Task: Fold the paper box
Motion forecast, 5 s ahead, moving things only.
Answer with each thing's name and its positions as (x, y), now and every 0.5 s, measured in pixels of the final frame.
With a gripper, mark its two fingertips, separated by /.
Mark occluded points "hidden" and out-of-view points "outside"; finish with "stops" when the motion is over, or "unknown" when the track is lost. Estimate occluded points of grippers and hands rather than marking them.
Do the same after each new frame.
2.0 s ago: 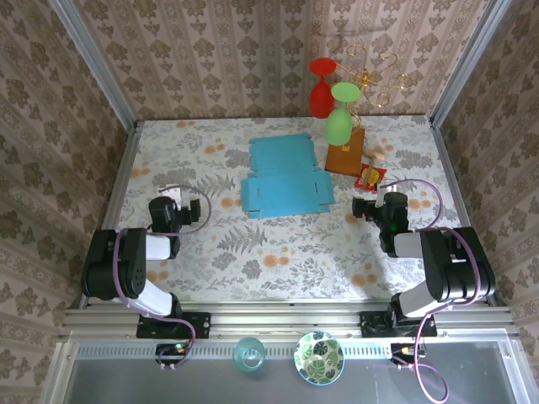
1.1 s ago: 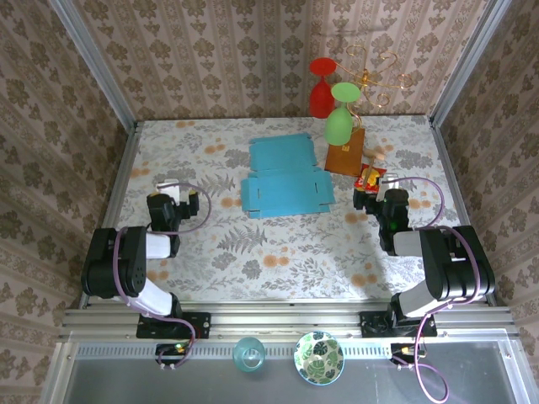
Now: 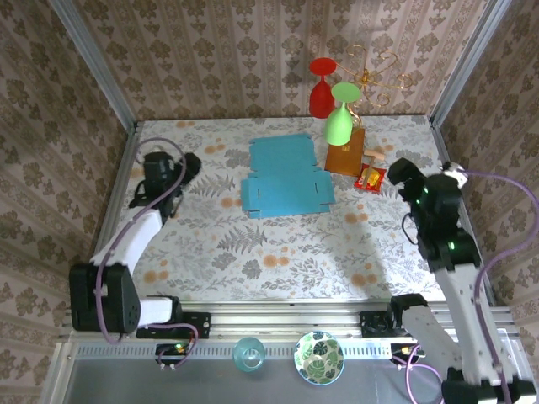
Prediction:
robot's left gripper: (179, 174)/(194, 159) (236, 211)/(244, 196) (242, 209)/(247, 195) (243, 208)/(247, 196) (237, 207)/(242, 195) (242, 188)/(248, 180) (243, 196)/(249, 188) (244, 196)/(249, 188) (244, 196)/(250, 189) (243, 198)/(249, 190) (227, 197)/(235, 181)
robot's right gripper: (400, 163)/(423, 186) (328, 187)/(336, 194) (321, 186)/(328, 193) (333, 198)/(339, 208) (332, 192)/(336, 203) (328, 192)/(331, 202) (330, 194)/(332, 206) (328, 191)/(329, 202) (324, 187)/(325, 198) (325, 192)/(325, 192) (328, 187)/(328, 188)

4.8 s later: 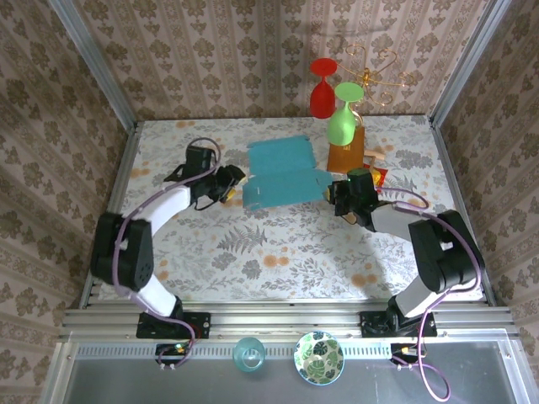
blue paper box: (285, 173) (280, 173) (279, 173) (275, 172) (269, 161) (268, 162) (268, 160) (276, 153) (274, 168) (278, 187) (284, 204)
robot's left gripper: (235, 190)/(244, 179) (231, 211)/(235, 190) (244, 195)/(244, 181) (239, 185)/(239, 184) (237, 165)/(237, 164) (236, 164)/(236, 163) (208, 166)/(206, 151) (193, 179)/(194, 167) (193, 190)/(194, 179) (194, 190)/(195, 178) (213, 175)/(216, 163)
robot's right gripper: (328, 190)/(328, 191) (326, 187)/(326, 188) (325, 187)/(325, 187) (327, 175)/(326, 193) (295, 175)/(295, 199) (280, 172)/(278, 188) (285, 158)/(285, 159) (292, 155)/(293, 157) (282, 163)/(282, 164) (280, 161)/(280, 162) (284, 179)/(284, 180)

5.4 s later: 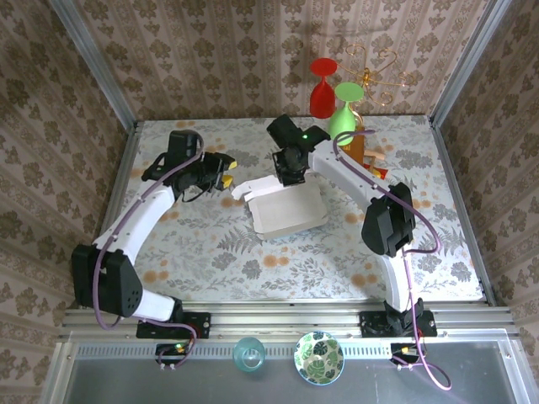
blue paper box: (283, 204) (283, 204) (282, 205) (282, 205) (282, 205) (281, 203) (278, 197) (275, 192) stops
robot's left gripper: (232, 177)/(235, 165) (241, 181)/(245, 171) (237, 182)/(241, 171) (241, 183)/(246, 172) (249, 184)/(253, 174) (253, 183)/(253, 183) (247, 188)/(247, 188) (246, 186)/(246, 186) (245, 185)/(245, 184) stops
robot's right gripper: (282, 176)/(282, 177) (283, 179)/(283, 180) (283, 179)/(283, 179) (283, 178)/(283, 179) (282, 178)/(282, 179) (282, 180)/(283, 181) (284, 176)/(286, 190) (274, 175)/(275, 182) stops

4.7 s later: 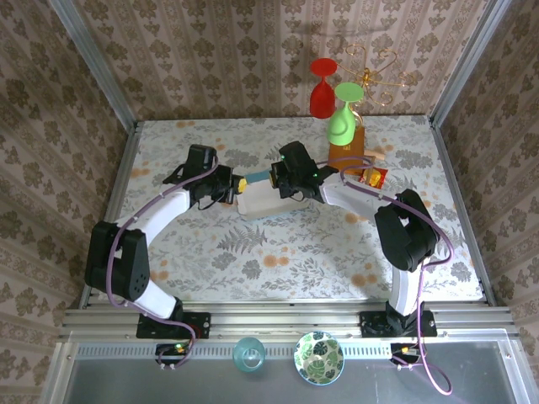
blue paper box: (274, 192) (275, 195) (276, 199) (293, 225) (294, 221) (296, 217) (297, 211) (295, 200) (292, 191) stops
robot's left gripper: (244, 184)/(244, 184) (242, 182)/(243, 182) (238, 187)/(240, 176) (213, 182)/(215, 169) (220, 187)/(223, 177) (243, 210)/(247, 205) (230, 192)/(231, 192) (231, 197)/(232, 197) (225, 191)/(227, 190) (235, 183)/(239, 183) (247, 186)/(251, 188)
robot's right gripper: (271, 177)/(271, 178) (273, 177)/(273, 180) (278, 182)/(278, 182) (295, 188)/(295, 188) (292, 176)/(292, 177) (294, 168)/(294, 168) (295, 170)/(295, 171) (292, 159)/(292, 159) (289, 160)/(289, 160) stops

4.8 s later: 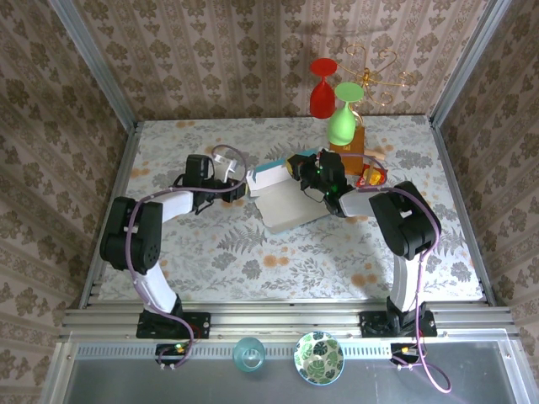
blue paper box: (294, 189) (295, 189) (294, 189) (294, 189) (293, 187) (292, 185) (290, 182) (288, 178) (284, 172) (281, 166) (294, 190)
robot's left gripper: (244, 186)/(248, 187) (252, 187)/(255, 189) (255, 185)/(259, 187) (255, 183)/(260, 185) (254, 181)/(259, 183) (256, 177)/(260, 178) (256, 174)/(259, 175) (254, 172)/(260, 174) (253, 168)/(257, 169) (250, 170)/(254, 170) (243, 182)/(252, 184)
robot's right gripper: (286, 160)/(286, 160) (286, 159)/(286, 159) (286, 159)/(286, 159) (286, 159)/(286, 160) (286, 159)/(287, 160) (286, 156)/(286, 156) (284, 154)/(284, 154) (283, 153)/(283, 153) (283, 153)/(283, 153) (281, 160)/(281, 161) (296, 169)/(296, 170)

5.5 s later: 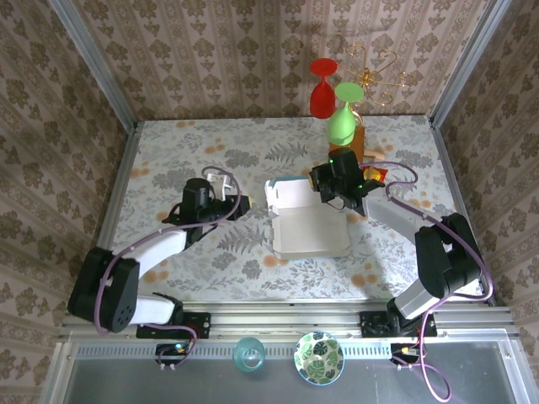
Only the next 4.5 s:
blue paper box: (308, 217) (318, 216) (330, 196) (333, 188) (335, 188) (337, 190) (339, 191) stops
small wooden mallet: (371, 163) (371, 163) hidden hidden (376, 151) stops
robot's left gripper: (244, 200)/(251, 200) (263, 190)/(268, 192) (282, 173)/(288, 175) (289, 165)/(295, 167) (296, 166)/(302, 168) (292, 173)/(298, 176) (291, 165)/(295, 167) (299, 171)/(303, 173) (304, 174)/(309, 177) (308, 173)/(313, 176)
robot's right gripper: (311, 177)/(311, 177) (317, 171)/(318, 172) (336, 152)/(336, 153) (340, 148)/(340, 148) (340, 149)/(340, 149) (343, 152)/(343, 153) stops

